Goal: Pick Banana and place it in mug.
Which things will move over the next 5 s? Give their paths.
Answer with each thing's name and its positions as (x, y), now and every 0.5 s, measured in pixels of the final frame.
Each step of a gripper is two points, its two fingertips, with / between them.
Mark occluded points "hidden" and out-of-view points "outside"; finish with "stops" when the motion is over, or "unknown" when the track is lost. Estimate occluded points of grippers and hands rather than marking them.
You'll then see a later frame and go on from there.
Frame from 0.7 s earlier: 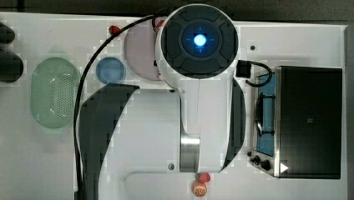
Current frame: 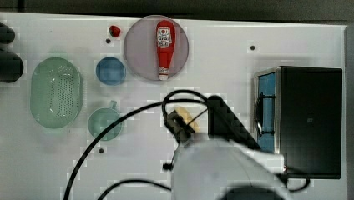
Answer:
gripper: (207, 161)/(180, 126) (201, 134)/(181, 110) (192, 130)/(171, 115) (193, 121)/(173, 108) (192, 127)/(175, 116) (187, 119)/(178, 113) (191, 123)/(181, 116) (202, 123)/(190, 114) (183, 127)/(169, 117) (125, 138)/(112, 129) (89, 140)/(78, 131)

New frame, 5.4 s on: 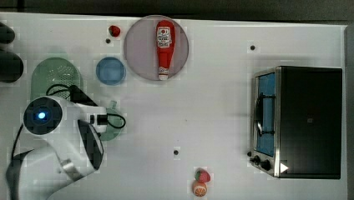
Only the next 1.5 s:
gripper: (92, 129)/(82, 119) (111, 136)/(100, 125) (115, 140)/(98, 122) (119, 133)/(101, 112)

